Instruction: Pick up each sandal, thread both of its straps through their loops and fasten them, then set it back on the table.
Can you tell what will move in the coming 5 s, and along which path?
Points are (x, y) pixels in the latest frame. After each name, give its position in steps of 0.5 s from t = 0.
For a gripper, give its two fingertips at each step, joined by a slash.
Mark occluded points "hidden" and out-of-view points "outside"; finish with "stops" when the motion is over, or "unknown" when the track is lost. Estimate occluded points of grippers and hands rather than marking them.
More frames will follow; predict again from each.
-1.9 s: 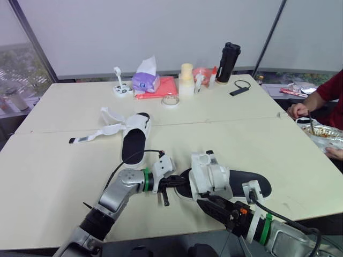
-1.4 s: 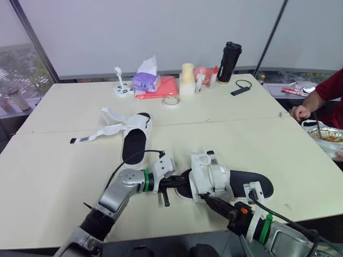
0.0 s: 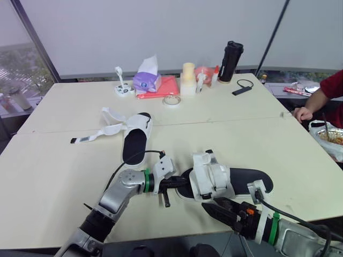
white and black sandal: (222, 181) (221, 181) (223, 184) (224, 186) (224, 187) (225, 187) (226, 187) (227, 186) stops
white and black sandal: (132, 136) (132, 136) (134, 136) (134, 136) (135, 136) (135, 135) (136, 135) (137, 134) stops
right gripper: (202, 204)/(213, 199) (201, 200)/(209, 195) (203, 203)/(207, 200) (207, 221)/(209, 219) (210, 243)/(213, 240) (210, 215)/(217, 210) (211, 187)/(220, 179) (211, 158)/(224, 149) (203, 162)/(209, 156) (201, 164)/(203, 161) (202, 166)/(204, 163)

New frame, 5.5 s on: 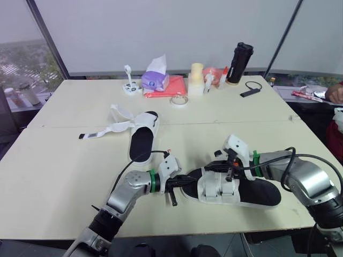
white and black sandal: (229, 188) (229, 188) (228, 187) (226, 186) (223, 187) (223, 186) (224, 185) (224, 183) (233, 167) (256, 135) (258, 138)
white and black sandal: (140, 134) (140, 134) (139, 134) (137, 133) (133, 131) stops
left gripper: (198, 179)/(197, 182) (198, 179)/(197, 182) (196, 178)/(195, 181) (190, 175)/(190, 179) (177, 167)/(182, 177) (186, 154)/(194, 177) (171, 157)/(173, 186) (163, 161)/(165, 192) (162, 161)/(166, 191) (168, 155)/(175, 181) (165, 155)/(174, 180)
right gripper: (204, 168)/(205, 166) (208, 166)/(216, 153) (216, 153)/(229, 143) (238, 160)/(251, 158) (241, 175)/(253, 175) (238, 176)/(249, 176) (226, 183)/(232, 182) (211, 175)/(217, 177) (223, 155)/(227, 159) (253, 116)/(253, 123) (254, 116)/(254, 123)

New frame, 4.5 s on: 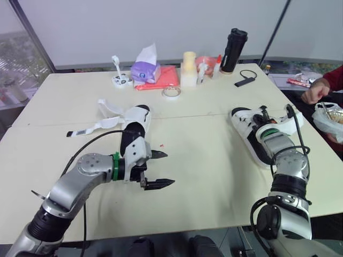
white and black sandal: (131, 129) (133, 129) (132, 130) (134, 129) (134, 129) (134, 129) (136, 137) (146, 160) (146, 170) (145, 172) (147, 173)
left gripper: (168, 155)/(175, 181) (165, 155)/(174, 180) (145, 133)/(161, 151) (127, 101)/(125, 109) (132, 104)/(132, 112) (137, 107)/(139, 114) (148, 115)/(148, 122) (164, 151)/(161, 154) (164, 166)/(161, 168) (154, 160)/(149, 163) (135, 135)/(136, 154)
right gripper: (253, 116)/(253, 123) (254, 116)/(254, 123) (228, 157)/(238, 160) (189, 155)/(200, 139) (187, 156)/(200, 140) (186, 156)/(199, 141) (196, 154)/(210, 141) (204, 156)/(218, 144) (206, 161)/(220, 151) (205, 163)/(218, 153) (204, 160)/(216, 149)

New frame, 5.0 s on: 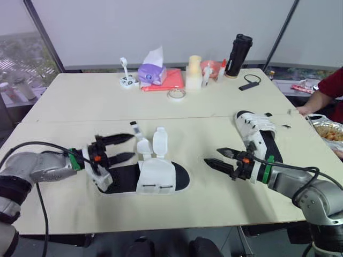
white and black sandal: (259, 137) (256, 136) (252, 135) stops
left gripper: (135, 135)/(136, 154) (109, 110)/(127, 126) (111, 132)/(126, 139) (109, 142)/(124, 152) (107, 146)/(121, 153) (122, 143)/(132, 145) (129, 137)/(134, 139) (135, 131)/(136, 134) (140, 123)/(139, 127) (143, 131)/(141, 135) (136, 147)/(137, 151)
right gripper: (204, 160)/(216, 149) (219, 125)/(237, 123) (209, 134)/(225, 126) (190, 167)/(194, 164) (174, 179)/(175, 176) (163, 177)/(164, 174) (162, 177)/(163, 174) (161, 176)/(162, 174) (161, 176)/(162, 173) stops

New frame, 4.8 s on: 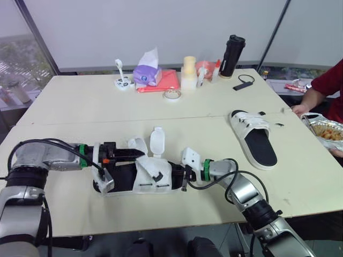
white and black sandal: (254, 137) (251, 137) (248, 137) (245, 136) (244, 135) (244, 135) (243, 135) (243, 135) stops
white and black sandal: (143, 173) (141, 174) (139, 175) (136, 176) (135, 177) (135, 177) (134, 177) (133, 177) stops
left gripper: (145, 153)/(143, 157) (123, 137)/(127, 142) (100, 120)/(111, 128) (115, 140)/(127, 145) (134, 157)/(144, 160) (142, 161)/(144, 163) (141, 163)/(141, 165) (139, 167)/(139, 168) (143, 177)/(142, 179) (142, 180)/(141, 182) (139, 185)/(137, 187)
right gripper: (162, 173)/(163, 171) (160, 173)/(161, 170) (158, 172)/(160, 169) (157, 172)/(158, 170) (156, 172)/(157, 170) (156, 172)/(157, 170) (155, 172)/(156, 170) stops

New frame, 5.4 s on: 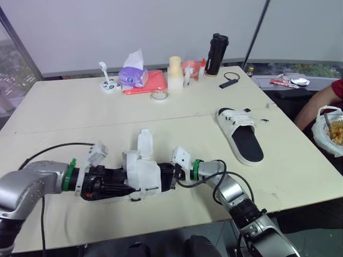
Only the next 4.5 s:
white and black sandal: (131, 179) (131, 179) (130, 180) (130, 180) (132, 176) (134, 170) (135, 167) stops
left gripper: (136, 189)/(135, 191) (124, 198)/(130, 215) (131, 204)/(134, 214) (137, 210)/(138, 213) (141, 190)/(140, 191) (143, 163)/(142, 165) (137, 142)/(134, 146) (120, 149)/(117, 154) (114, 160)/(111, 165) (118, 168)/(117, 171)

